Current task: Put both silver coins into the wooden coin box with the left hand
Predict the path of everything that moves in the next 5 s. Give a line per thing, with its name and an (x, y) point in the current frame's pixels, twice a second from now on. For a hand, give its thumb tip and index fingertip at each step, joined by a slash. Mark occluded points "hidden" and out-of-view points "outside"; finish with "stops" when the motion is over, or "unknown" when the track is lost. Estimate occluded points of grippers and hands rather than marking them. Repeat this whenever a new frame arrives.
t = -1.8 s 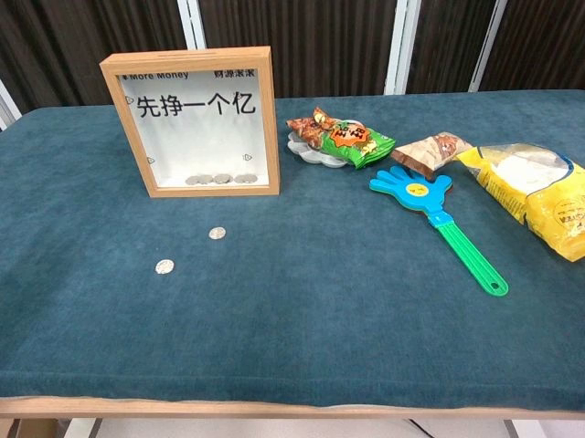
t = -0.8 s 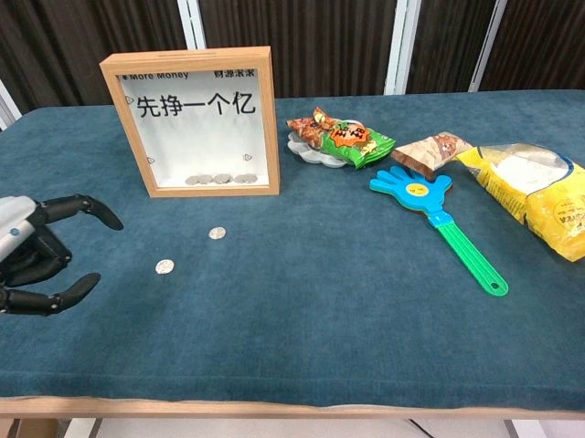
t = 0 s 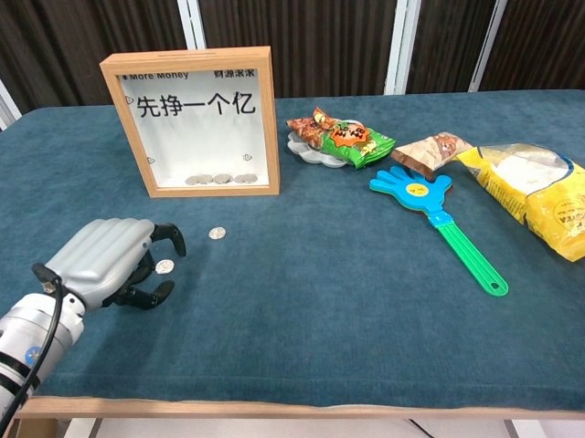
silver coin: (165, 266) (165, 266) (165, 266) (165, 266) (164, 266) (163, 266) (164, 263) (166, 256) (164, 245) (144, 129) (135, 15)
left robot hand: (172, 283)/(183, 255) (164, 282)/(175, 262) (159, 281)/(169, 266) (157, 280)/(168, 265) (157, 276)/(166, 264) (158, 271)/(163, 262) (160, 266)/(165, 257) (164, 258)/(167, 253) (163, 246)/(166, 242) (141, 126)/(145, 125) (129, 9)/(135, 10)

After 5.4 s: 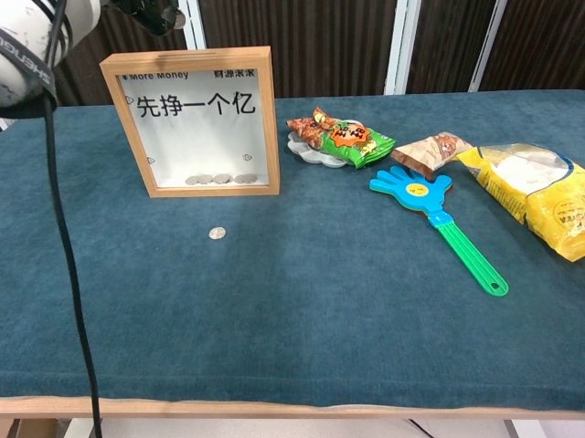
silver coin: (176, 19) (183, 31) (187, 42) (189, 48) (205, 128) (215, 179) stops
left robot hand: (172, 12)/(176, 13) (178, 25)/(182, 24) (182, 36)/(186, 35) (185, 43)/(188, 41) (194, 45)/(200, 19) (203, 99)/(214, 63) (209, 188)/(223, 160) (222, 238)/(232, 216) (226, 238)/(234, 220) (220, 243)/(227, 226) (218, 242)/(225, 229)

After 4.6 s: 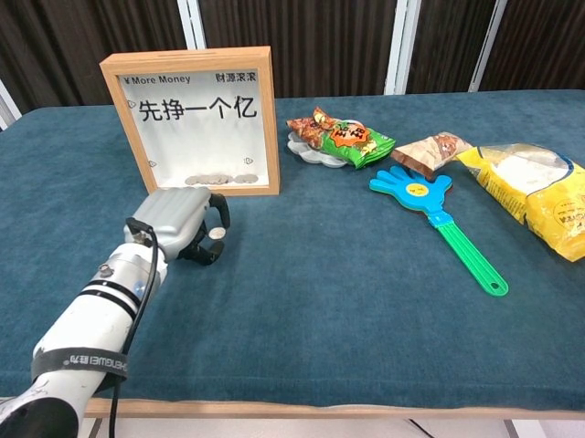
silver coin: (217, 233) (217, 233) (217, 232) (216, 231) (209, 229) (205, 227) (204, 220) (204, 187) (195, 54) (188, 36) (186, 34)
left robot hand: (220, 244)/(227, 227) (217, 241)/(224, 230) (214, 239)/(222, 231) (212, 237)/(219, 229) (210, 233)/(213, 227) (208, 230)/(210, 225) (207, 223)/(209, 218) (207, 190)/(210, 184) (197, 57)/(201, 48) (189, 38)/(190, 29) (186, 35)/(186, 27)

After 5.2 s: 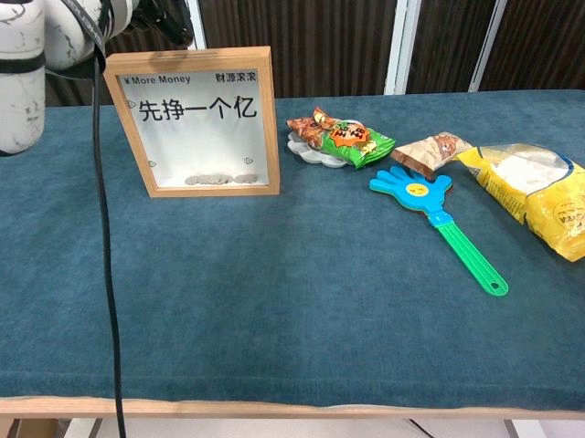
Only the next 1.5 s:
silver coin: (186, 37) (188, 47) (207, 140) (212, 178)
left robot hand: (186, 38)/(186, 30) (188, 47)/(190, 37) (188, 42)/(193, 28) (143, 60)/(153, 35)

